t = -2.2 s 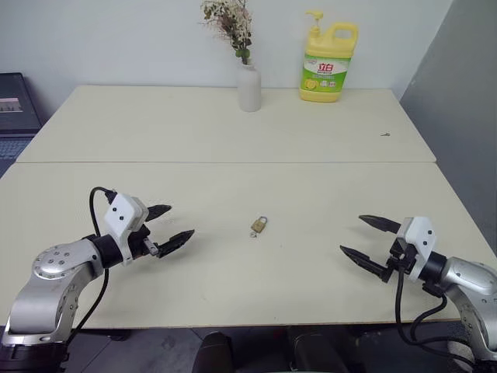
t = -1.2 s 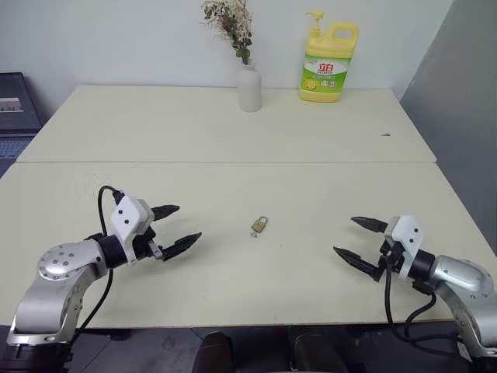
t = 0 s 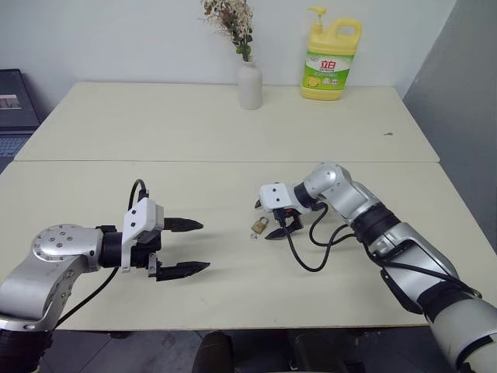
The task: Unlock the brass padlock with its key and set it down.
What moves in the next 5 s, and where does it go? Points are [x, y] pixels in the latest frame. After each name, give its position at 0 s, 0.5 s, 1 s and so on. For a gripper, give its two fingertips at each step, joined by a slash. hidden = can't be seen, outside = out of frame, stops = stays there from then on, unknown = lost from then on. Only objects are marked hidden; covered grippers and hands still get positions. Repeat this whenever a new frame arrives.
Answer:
brass padlock: [259, 225] [259, 227] [265, 231] [278, 231] [284, 230] [284, 231] [284, 231] [284, 230] [284, 224] [285, 212] [279, 199]
small silver key: [254, 234] [252, 235] [255, 237] [266, 234] [272, 231] [273, 232] [273, 232] [272, 232] [272, 225] [271, 211] [265, 198]
left gripper: [204, 226]/[210, 263] [205, 227]/[211, 265] [207, 229]/[212, 267] [208, 228]/[212, 265] [212, 225]/[216, 263] [214, 227]/[217, 264] [214, 228]/[217, 266] [215, 229]/[217, 268] [215, 227]/[218, 266] [216, 218]/[222, 253] [226, 198]/[234, 231]
right gripper: [255, 207]/[265, 238] [251, 216]/[260, 238] [261, 226]/[264, 237] [275, 226]/[276, 237] [285, 221]/[281, 240] [289, 214]/[281, 245] [286, 213]/[279, 244] [281, 218]/[276, 241] [277, 219]/[275, 232] [277, 205]/[276, 217] [271, 191]/[271, 205]

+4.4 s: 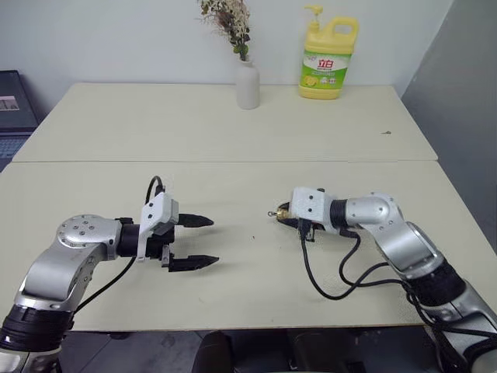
brass padlock: [286, 214] [280, 201] [274, 188] [269, 178] [269, 179] stops
small silver key: [272, 214] [266, 200] [260, 187] [255, 177] [254, 178] [254, 179] stops
left gripper: [214, 222]/[220, 258] [224, 202]/[232, 235] [234, 182]/[244, 212] [241, 166]/[254, 194] [250, 172]/[256, 187] [257, 178]/[258, 181] [257, 180]/[258, 183] [256, 180]/[257, 183] [255, 178]/[257, 184] [252, 174]/[258, 187] [255, 172]/[262, 190]
right gripper: [278, 207]/[276, 220] [272, 193]/[272, 207] [267, 179]/[267, 194] [262, 168]/[262, 184] [261, 169]/[261, 185] [260, 170]/[260, 185] [260, 171]/[260, 186] [260, 172]/[260, 187] [260, 172]/[260, 188] stops

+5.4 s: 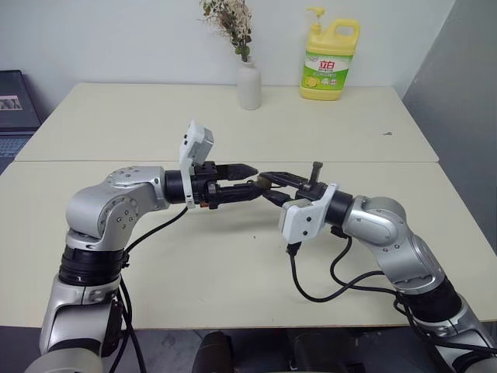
brass padlock: [268, 183] [268, 183] [267, 183] [267, 182] [264, 180] [263, 179] [264, 186] [263, 189] [263, 195] [259, 200] [254, 210]
left gripper: [259, 171]/[266, 189] [266, 179]/[271, 184] [266, 179]/[270, 184] [260, 177]/[264, 183] [256, 174]/[259, 181] [255, 173]/[258, 180] [258, 179]/[261, 186] [256, 183]/[260, 190] [257, 186]/[260, 194] [254, 192]/[257, 199] [248, 203]/[251, 209]
right gripper: [259, 174]/[261, 193] [259, 173]/[259, 190] [258, 173]/[258, 190] [266, 166]/[263, 193] [286, 162]/[279, 189] [270, 180]/[269, 183] [269, 183]/[268, 186] [272, 186]/[272, 189] [270, 192]/[270, 195] [271, 201]/[271, 203] [279, 215]/[279, 218]

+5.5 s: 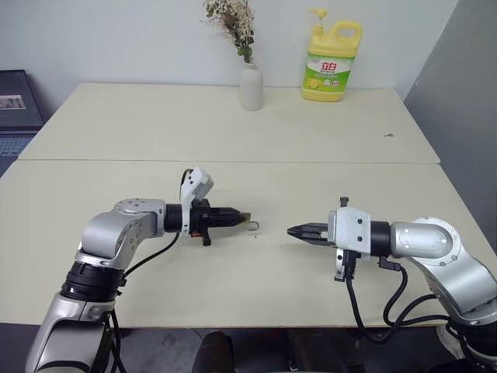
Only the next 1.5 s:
brass padlock: [248, 220] [245, 229] [239, 229] [239, 228]
left gripper: [241, 214]/[245, 219] [240, 222]/[244, 226] [231, 214]/[241, 225] [195, 200]/[207, 228]
right gripper: [287, 229]/[287, 232] [290, 233]/[290, 236] [290, 235]/[290, 239] [291, 228]/[290, 253]

